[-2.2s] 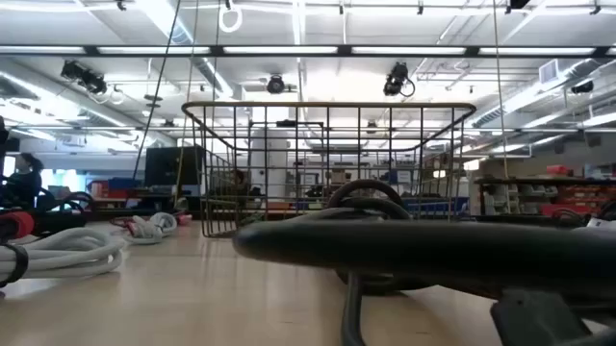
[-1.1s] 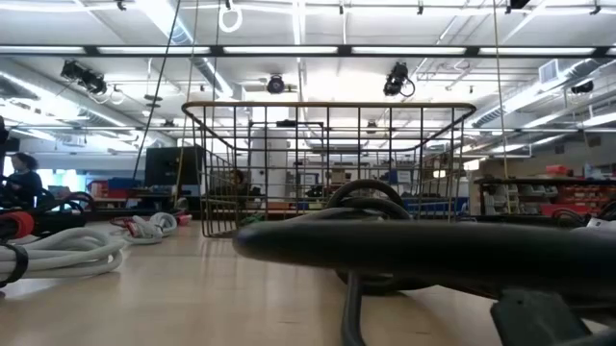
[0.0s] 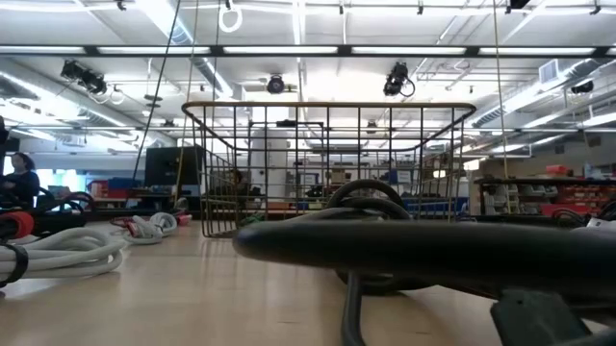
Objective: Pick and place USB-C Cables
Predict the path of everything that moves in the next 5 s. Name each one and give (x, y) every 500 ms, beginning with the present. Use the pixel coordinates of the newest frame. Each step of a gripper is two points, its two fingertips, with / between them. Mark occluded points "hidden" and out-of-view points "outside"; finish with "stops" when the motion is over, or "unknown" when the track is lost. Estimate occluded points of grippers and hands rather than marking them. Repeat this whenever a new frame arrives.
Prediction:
robot's left gripper: outside outside outside outside outside outside (167, 22)/(169, 1) (169, 83)/(179, 72) (127, 146)/(145, 145) (100, 182)/(124, 179) (65, 178)/(90, 176)

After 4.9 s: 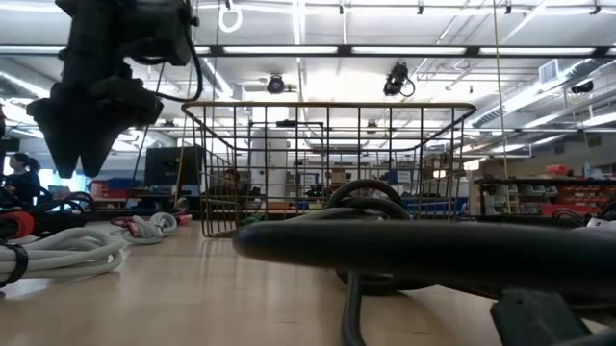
black cable bundle with red strap: (31, 217) (31, 217) (31, 217) (34, 208) (95, 120) (213, 22) (282, 70) (314, 135) (329, 196) (332, 209) (332, 209)
robot's left gripper: (68, 179)/(91, 177) (41, 187)/(67, 185) (44, 217)/(77, 211) (62, 218)/(67, 217) (144, 97)/(145, 96) outside (324, 76)/(324, 75) (349, 85)/(349, 84) (347, 88)/(346, 83) (311, 83)/(313, 78) (211, 62)/(217, 62)

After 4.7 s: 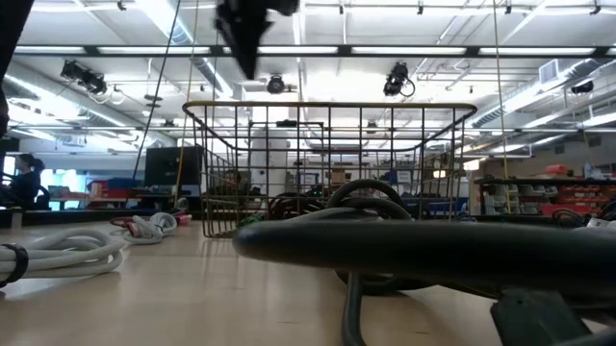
red cable bundle: (151, 221) (151, 221) (151, 221) (151, 221) (151, 221) (151, 221) (159, 221) (167, 220) (177, 203) (205, 111) (268, 37)
robot's left gripper: (247, 78)/(250, 78) (174, 79)/(180, 80) (123, 167)/(136, 170) (140, 191)/(164, 192) (148, 192)/(172, 192) (123, 215)/(149, 217) (148, 223)/(174, 220) (152, 223)/(165, 221) (144, 219)/(145, 219) (187, 103)/(188, 103) (239, 12)/(239, 12)

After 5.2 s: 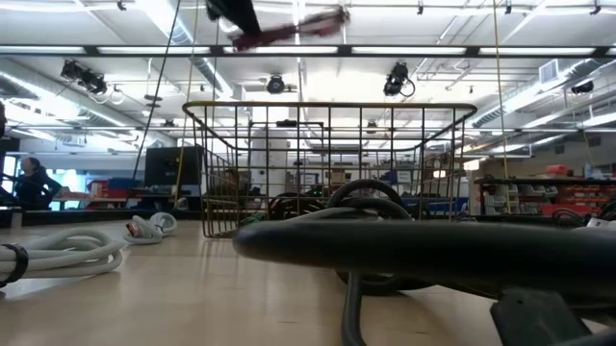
red cable bundle: (291, 31) (334, 108) (327, 148) (320, 188) (319, 196) stops
robot's left gripper: (259, 38)/(259, 37) (291, 109)/(291, 109) (293, 128)/(293, 127) (307, 92)/(311, 86) outside outside outside outside stops
robot's right gripper: outside outside outside outside outside (517, 23)/(526, 41) (595, 55)/(612, 64) outside outside outside (611, 215)/outside

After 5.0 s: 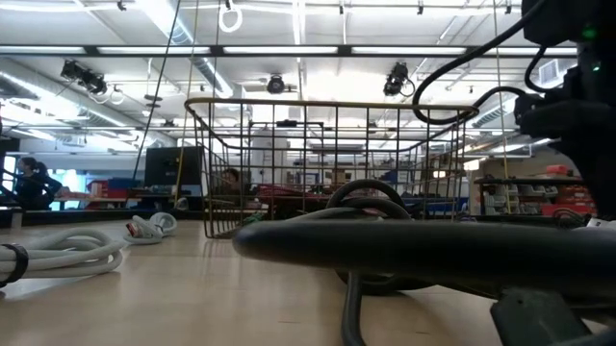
thin black cable bundle: (586, 220) (587, 217) (532, 163) hidden hidden (366, 142) (357, 143) (360, 189) stops
robot's right gripper: (611, 215)/outside outside (461, 37)/(463, 39) outside outside (414, 108)/(413, 110) (395, 123)/(392, 127) (380, 115)/(373, 120) outside outside outside

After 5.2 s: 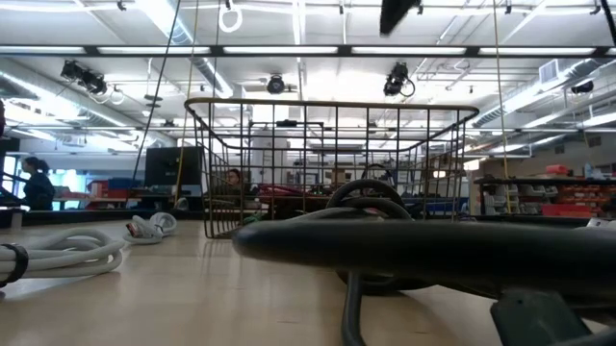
thin black cable bundle: (360, 189) (360, 189) (360, 189) (360, 189) (360, 189) (353, 180) (341, 165) (329, 150) (329, 156) (336, 175) (341, 186)
robot's right gripper: (386, 33)/(385, 42) (371, 111)/(372, 119) (381, 145)/(381, 152) (374, 144)/(374, 151) (377, 149)/(376, 156) (388, 178)/(387, 183) (379, 178)/(378, 181) (332, 131)/(332, 132) (332, 122)/(333, 122) (362, 160)/(363, 160) (336, 161)/(345, 164)

